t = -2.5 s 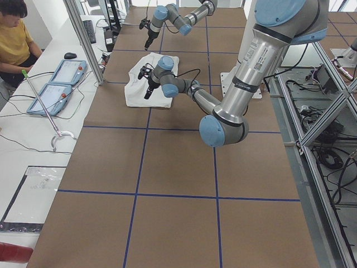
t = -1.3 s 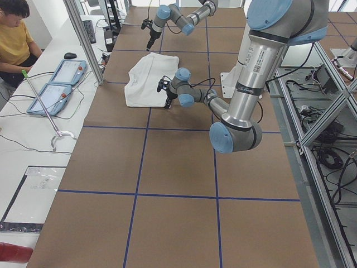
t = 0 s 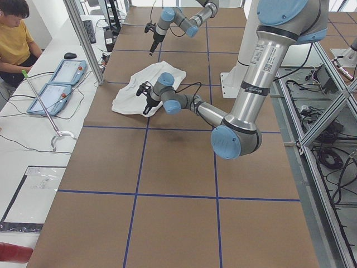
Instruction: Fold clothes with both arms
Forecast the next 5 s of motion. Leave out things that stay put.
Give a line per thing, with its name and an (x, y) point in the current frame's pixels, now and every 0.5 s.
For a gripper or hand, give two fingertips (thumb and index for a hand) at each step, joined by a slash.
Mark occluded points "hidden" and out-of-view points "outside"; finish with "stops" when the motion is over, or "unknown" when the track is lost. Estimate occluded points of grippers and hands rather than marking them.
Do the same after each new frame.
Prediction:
white garment: (148, 89) (143, 96) (138, 103) (137, 105) (137, 105) (137, 105) (137, 105) (144, 101) (153, 96) (160, 93) (160, 94)
robot's left gripper: (143, 115)/(143, 115) (118, 128)/(118, 127) (110, 124)/(113, 120) (114, 123)/(121, 113) (117, 123)/(124, 112) (117, 123)/(124, 112) (117, 123)/(124, 112) (117, 122)/(124, 112) (117, 122)/(124, 112) (117, 121)/(124, 111) (118, 119)/(125, 109)
robot's right gripper: (151, 55)/(155, 49) (153, 56)/(157, 50) (157, 63)/(161, 57) (161, 74)/(166, 69) (166, 79)/(171, 74) (168, 80)/(172, 76) (169, 79)/(170, 78) (168, 72)/(168, 72) (181, 67)/(181, 67) (196, 72)/(196, 72) (191, 71)/(192, 68)

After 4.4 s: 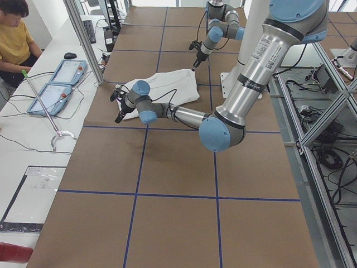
human hand on the left: (29, 68)/(32, 69) (29, 68)/(32, 69) (29, 68)/(32, 69) (29, 68)/(32, 69) (29, 68)/(32, 69) (29, 68)/(32, 69) (29, 68)/(32, 69) (29, 68)/(32, 69) (29, 68)/(32, 69) (24, 73)/(27, 74) (17, 79)/(21, 81)
robot's left gripper: (117, 121)/(124, 111) (118, 120)/(125, 109) (119, 118)/(126, 107) (124, 118)/(131, 108) (127, 121)/(134, 110) stops
robot's right gripper: (194, 71)/(194, 71) (194, 72)/(195, 70) (179, 68)/(181, 61) (160, 76)/(163, 67) (145, 83)/(149, 74) (141, 87)/(144, 77) (143, 89)/(145, 79) (141, 85)/(142, 74) (138, 76)/(137, 64) (138, 73)/(138, 62) (148, 84)/(150, 74)

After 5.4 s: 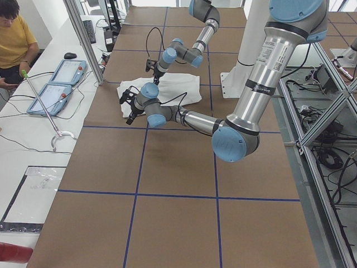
robot's left gripper: (128, 122)/(135, 111) (128, 122)/(135, 111) (128, 122)/(135, 111) (130, 117)/(137, 105) (144, 110)/(149, 97) (150, 108)/(154, 96) stops
robot's right gripper: (153, 86)/(154, 76) (155, 84)/(156, 73) (155, 73)/(153, 62) (151, 72)/(150, 62) (159, 78)/(159, 70) (168, 84)/(168, 77) (171, 83)/(171, 77) (170, 80)/(170, 80) (168, 77)/(168, 77) (170, 75)/(169, 71) (172, 78)/(171, 69)

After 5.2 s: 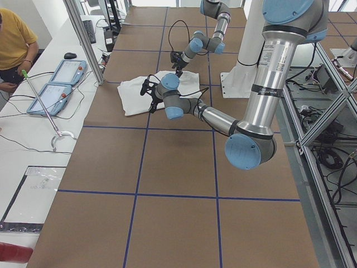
human hand on the left: (13, 84)/(17, 87) (10, 65)/(13, 65) (7, 46)/(10, 43) (6, 35)/(8, 32) (6, 36)/(8, 32) (10, 42)/(13, 39) (19, 54)/(22, 53) (27, 66)/(31, 67) stops
human hand on the right: (18, 71)/(21, 76) (22, 70)/(23, 74) (26, 69)/(25, 73) (28, 68)/(27, 72) (28, 68)/(27, 72) (28, 67)/(27, 71) (29, 65)/(29, 69) (30, 63)/(30, 67) (27, 49)/(27, 50) (24, 34)/(23, 31) (21, 24)/(21, 20)
robot's left gripper: (150, 110)/(155, 97) (150, 110)/(155, 97) (152, 108)/(156, 95) (165, 102)/(167, 89) (185, 98)/(184, 85) (196, 100)/(193, 88) (199, 100)/(196, 89) (198, 97)/(196, 92) (197, 95)/(197, 92) stops
robot's right gripper: (174, 78)/(173, 69) (178, 73)/(177, 64) (182, 67)/(180, 58) (184, 65)/(183, 59) (185, 63)/(184, 59) (184, 63)/(184, 60) (184, 63)/(184, 60) (184, 63)/(184, 60) (184, 64)/(184, 61) (181, 69)/(184, 65) (183, 72)/(187, 69)

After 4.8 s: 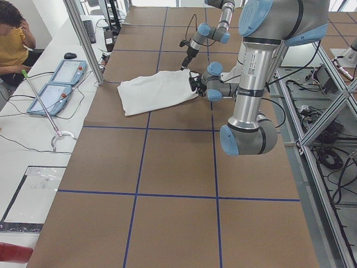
white garment: (158, 92) (158, 92) (158, 92) (158, 92) (158, 92) (160, 90) (165, 88) (166, 87) (167, 86) (164, 87) (161, 88)
human hand on the right: (22, 25)/(21, 20) (21, 23)/(20, 19) (20, 22)/(19, 18) (22, 31)/(21, 29) (27, 52)/(27, 54) (29, 64)/(29, 68) (28, 67)/(27, 71) stops
robot's left gripper: (197, 93)/(197, 93) (196, 93)/(196, 93) (196, 93)/(196, 93) (196, 93)/(196, 93) (196, 93)/(196, 93) (196, 92)/(196, 92) (198, 83)/(198, 82) (201, 71)/(201, 71) (187, 72)/(187, 72) (163, 79)/(163, 79) (152, 90)/(152, 90)
robot's right gripper: (182, 71)/(186, 68) (185, 73)/(189, 70) (186, 75)/(190, 72) (184, 77)/(189, 74) (184, 76)/(187, 75) (185, 75)/(185, 75) (189, 66)/(189, 66) (199, 58)/(199, 58) (192, 57)/(193, 57) (172, 56)/(173, 56) (153, 69)/(154, 68)

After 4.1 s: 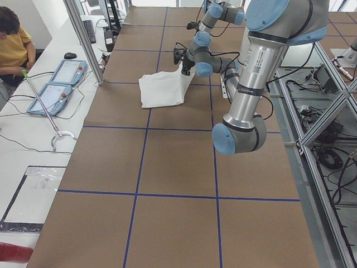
white garment: (167, 86) (164, 87) (161, 89) (158, 90) stops
robot's left gripper: (183, 73)/(183, 72) (160, 81)/(160, 81) (150, 92)/(150, 91) (148, 97)/(148, 97) (141, 99)/(144, 92) (140, 101)/(144, 91) (140, 102)/(144, 91) stops
robot's right gripper: (190, 57)/(190, 57) (168, 57)/(169, 57) (152, 70)/(152, 70) (149, 72)/(150, 72) (147, 74)/(152, 69) (152, 79)/(158, 73) (151, 81)/(157, 74) (141, 73)/(146, 64) (135, 71)/(141, 63) (134, 73)/(141, 67) (137, 76)/(144, 71)

